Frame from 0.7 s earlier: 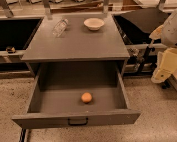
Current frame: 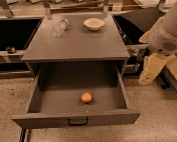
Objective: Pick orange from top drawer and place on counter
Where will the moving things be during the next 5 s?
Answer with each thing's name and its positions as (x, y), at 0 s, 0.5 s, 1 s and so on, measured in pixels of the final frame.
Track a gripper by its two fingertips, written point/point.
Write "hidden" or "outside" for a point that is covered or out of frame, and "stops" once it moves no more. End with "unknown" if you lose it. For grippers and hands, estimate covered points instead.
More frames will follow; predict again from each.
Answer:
orange: (87, 98) (87, 98) (87, 98) (87, 98) (87, 98) (87, 98) (86, 97) (86, 97) (87, 86) (89, 70) (86, 53)
robot gripper: (142, 82)/(140, 40) (119, 99)/(115, 63) (113, 105)/(108, 70) (103, 104)/(98, 76) (95, 103)/(91, 83) (90, 104)/(87, 89) (87, 103)/(84, 92) (86, 103)/(84, 92) (88, 92)/(85, 82) (90, 76)/(86, 65) (88, 59)/(84, 48)

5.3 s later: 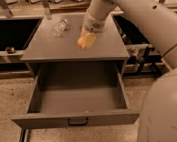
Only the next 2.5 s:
orange: (83, 42) (77, 41) (73, 42) (70, 45) (70, 45) (70, 46)
robot gripper: (85, 48)/(81, 38) (77, 47)/(76, 37) (72, 48)/(72, 38) (70, 51)/(70, 40) (70, 53)/(71, 38) (70, 54)/(71, 37)

